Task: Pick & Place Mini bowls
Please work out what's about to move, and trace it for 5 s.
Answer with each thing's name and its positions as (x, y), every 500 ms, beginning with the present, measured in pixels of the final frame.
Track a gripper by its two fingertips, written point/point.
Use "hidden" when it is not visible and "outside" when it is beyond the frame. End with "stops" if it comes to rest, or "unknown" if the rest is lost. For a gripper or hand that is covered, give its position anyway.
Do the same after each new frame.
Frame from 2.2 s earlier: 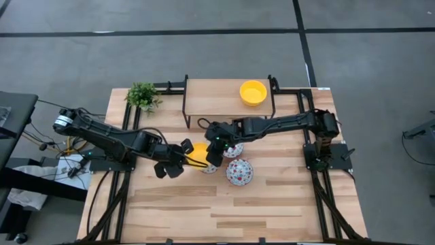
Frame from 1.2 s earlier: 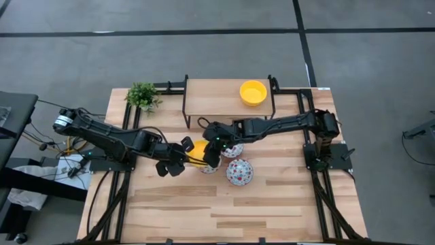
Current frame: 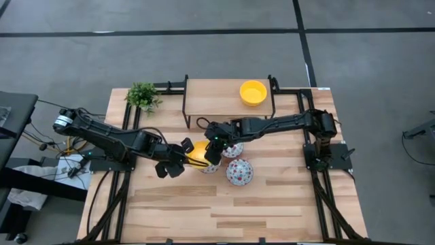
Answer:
yellow bowl: (201, 154) (202, 156) (206, 163) (211, 158) (226, 133) (244, 106) (258, 80) (255, 83) (254, 89) stops
robot's left gripper: (189, 161)/(189, 162) (192, 160)/(191, 161) (193, 154)/(189, 160) (186, 147)/(183, 155) (178, 137)/(177, 145) (183, 122)/(184, 131) (191, 118)/(192, 126) (196, 117)/(197, 125) stops
robot's right gripper: (210, 149)/(210, 148) (210, 149)/(210, 149) (211, 153)/(211, 153) (215, 146)/(215, 146) (230, 122)/(230, 122) (259, 89)/(259, 89) (267, 70)/(267, 70) (260, 74)/(260, 74) (259, 79)/(259, 79) stops

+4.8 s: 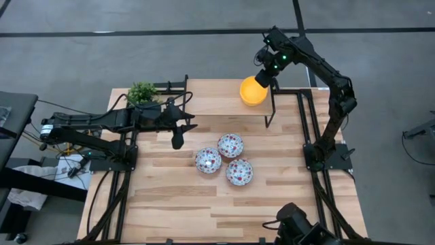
robot's right gripper: (259, 80)/(260, 79) (259, 83)/(261, 80) (264, 79)/(266, 76) (261, 51)/(265, 49) (259, 52)/(263, 49) (262, 58)/(267, 56) (269, 66)/(273, 64) (266, 61)/(271, 59) (256, 62)/(261, 60) stops

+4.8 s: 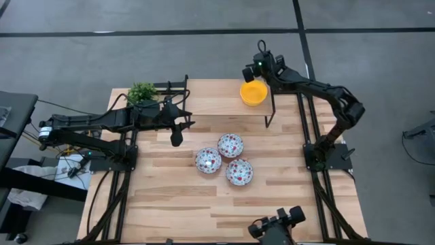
floral patterned bowl: (208, 161) (208, 161) (208, 161) (208, 161) (208, 161) (208, 161) (208, 161) (208, 161) (207, 160) (206, 160) (202, 150)
robot's left gripper: (193, 114)/(195, 122) (193, 114)/(195, 122) (194, 117)/(195, 125) (196, 127)/(195, 134) (195, 140)/(192, 148) (192, 154)/(189, 161) (196, 166)/(192, 171) (200, 165)/(196, 170) (201, 163)/(197, 167) (198, 170)/(198, 170) (193, 162)/(192, 163)
robot's right gripper: (256, 64)/(261, 62) (256, 58)/(261, 56) (250, 63)/(254, 59) (246, 105)/(248, 100) (246, 151)/(247, 146) (241, 173)/(242, 167) (240, 178)/(241, 172) stops

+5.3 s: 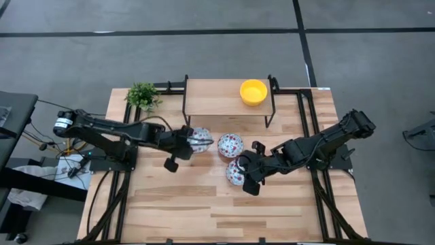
floral patterned bowl: (199, 140) (200, 108) (204, 98) (208, 87) (206, 86) (205, 89) stops
robot's left gripper: (193, 151)/(193, 152) (198, 120)/(197, 120) (200, 109)/(200, 110) (205, 100)/(205, 100) (204, 99)/(204, 100) (203, 101)/(202, 102) (201, 103)/(201, 104) (202, 103)/(201, 104) stops
robot's right gripper: (238, 172)/(240, 167) (235, 159)/(236, 154) (234, 153)/(235, 148) stops

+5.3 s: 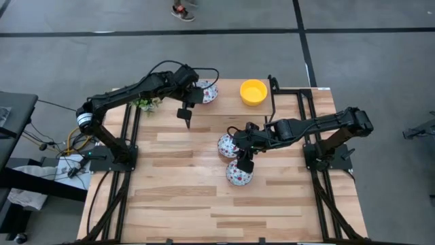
floral patterned bowl: (239, 172) (239, 172) (239, 172) (239, 172) (239, 172) (239, 172) (238, 177) (237, 182) (228, 176) (218, 165) (212, 155)
robot's left gripper: (200, 99)/(199, 103) (201, 106)/(201, 110) (187, 131)/(187, 135) (182, 136)/(181, 139) (182, 139)/(181, 143) (182, 139)/(181, 143) (182, 139)/(181, 143) (182, 139)/(181, 143) (181, 140)/(181, 143) (181, 140)/(180, 143) (187, 139)/(185, 142)
robot's right gripper: (234, 153)/(235, 148) (243, 163)/(244, 157) (253, 166)/(257, 163) (247, 161)/(251, 159) (246, 164)/(249, 161) (247, 166)/(250, 163) (248, 168)/(249, 166) (246, 170)/(246, 170) (235, 170)/(235, 170) (226, 153)/(226, 153) (222, 143)/(222, 143)

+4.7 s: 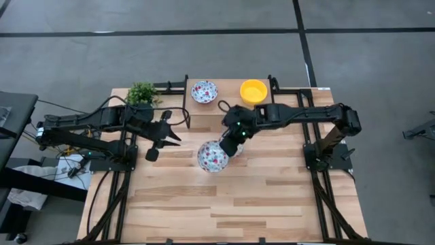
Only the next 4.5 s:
floral patterned bowl: (230, 146) (230, 146) (230, 146) (232, 145) (233, 145) (236, 141) (240, 138) (247, 135) stops
robot's left gripper: (181, 141)/(180, 145) (191, 143)/(190, 146) (198, 146)/(197, 148) (197, 147)/(195, 149) (196, 148)/(194, 150) (191, 154)/(189, 156) (192, 155)/(190, 157) (194, 159)/(192, 161) (201, 165)/(199, 167) (203, 164)/(201, 165)
robot's right gripper: (222, 146)/(222, 146) (220, 142)/(220, 142) (219, 139)/(219, 139) (220, 139)/(220, 139) (220, 147)/(220, 147) (221, 155)/(221, 155) (221, 152)/(221, 152) (222, 155)/(222, 155) (229, 164)/(229, 164) (240, 167)/(240, 167)

